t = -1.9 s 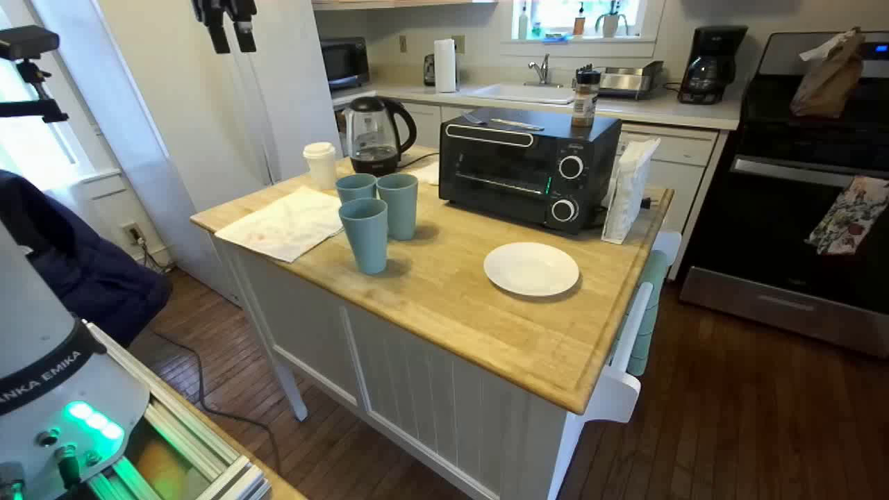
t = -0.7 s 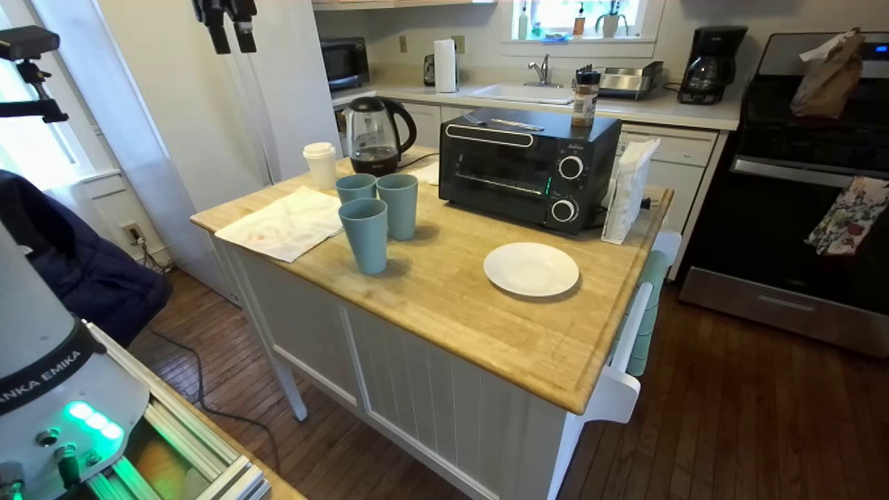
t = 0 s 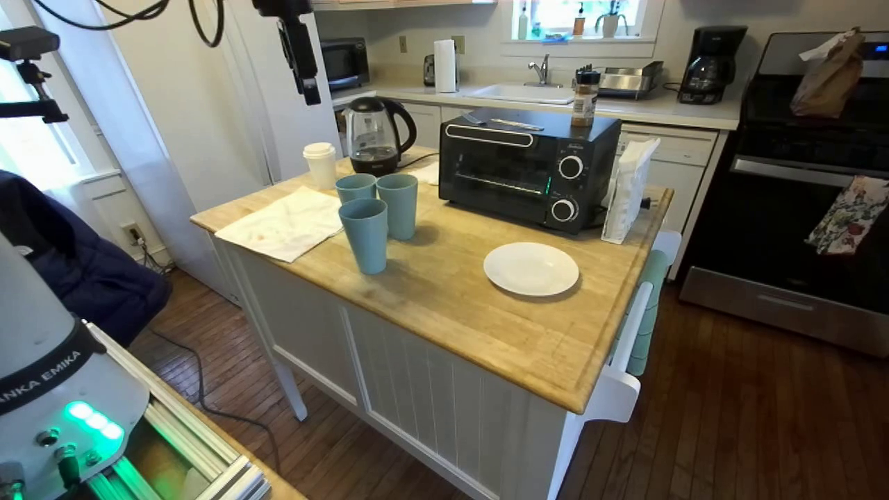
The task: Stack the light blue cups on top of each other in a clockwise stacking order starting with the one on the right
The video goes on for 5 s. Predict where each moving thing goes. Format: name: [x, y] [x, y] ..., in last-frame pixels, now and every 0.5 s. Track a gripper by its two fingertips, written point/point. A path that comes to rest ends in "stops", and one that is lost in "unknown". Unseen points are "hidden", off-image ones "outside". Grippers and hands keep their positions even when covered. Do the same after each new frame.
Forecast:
light blue cup: [365, 235] [365, 235] [365, 235] [365, 235] [365, 235] [365, 235] [365, 235] [360, 236] [365, 237] [368, 216] [363, 187]
gripper: [315, 102]/[307, 93] [345, 145]/[339, 129] [350, 151]/[345, 135] [359, 184]/[353, 169] [370, 217]/[363, 202] [366, 240]/[360, 223] [366, 246]/[362, 230] [365, 244]/[364, 237] [368, 232]/[368, 230] [371, 213]/[371, 212] [367, 179]/[367, 178]

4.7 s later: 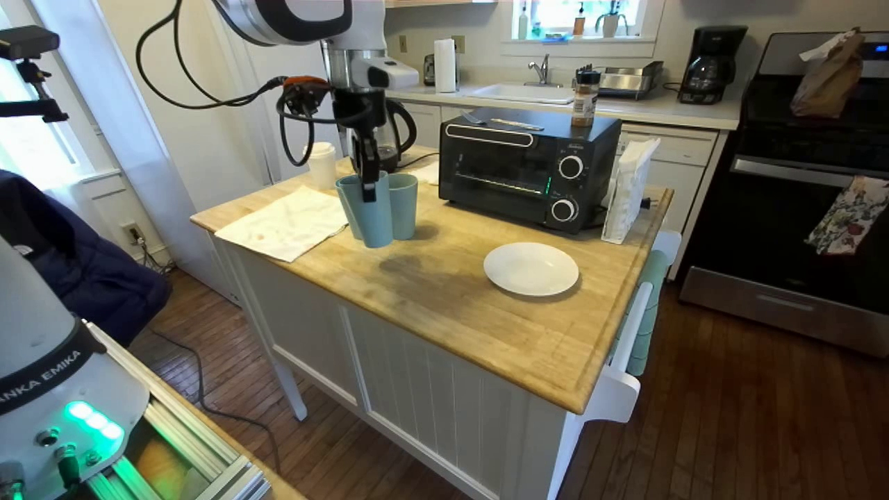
light blue cup: [369, 208] [359, 176] [349, 148] [344, 144] [342, 144] [347, 156] [349, 166] [350, 176] [351, 188] [353, 200] [354, 200]
gripper: [371, 201]/[371, 200] [366, 168]/[365, 167] [354, 140]/[353, 139] [343, 134]/[342, 133] [350, 141]/[349, 140] [352, 153]/[352, 152] [350, 164]/[350, 163] [353, 173]/[353, 171] [359, 182]/[356, 174] [361, 184]/[354, 166] [362, 195]/[355, 175]

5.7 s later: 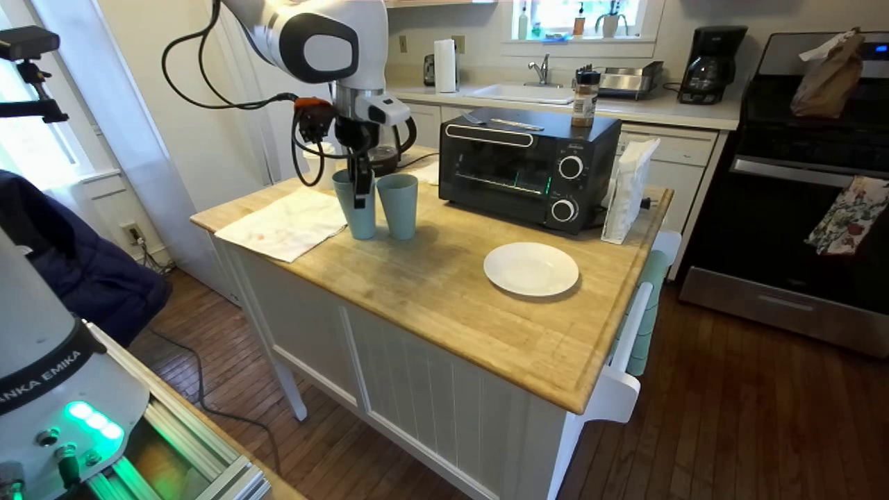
light blue cup: [356, 200] [354, 202] [347, 180] [342, 149] [357, 119] [371, 121] [381, 131] [385, 142] [388, 157] [391, 183] [394, 193]
light blue cup: [357, 207] [356, 208] [349, 187] [345, 158] [359, 127] [374, 129] [383, 139] [387, 150] [390, 164] [393, 190] [396, 200]
gripper: [360, 208]/[357, 198] [358, 203]/[358, 201] [349, 193]/[349, 191] [347, 151]/[346, 149] [362, 119]/[361, 117] [375, 123]/[375, 121] [383, 133]/[383, 131] [387, 141]/[386, 140] [389, 156]/[389, 154] [394, 167]/[392, 159] [399, 159]/[395, 140]

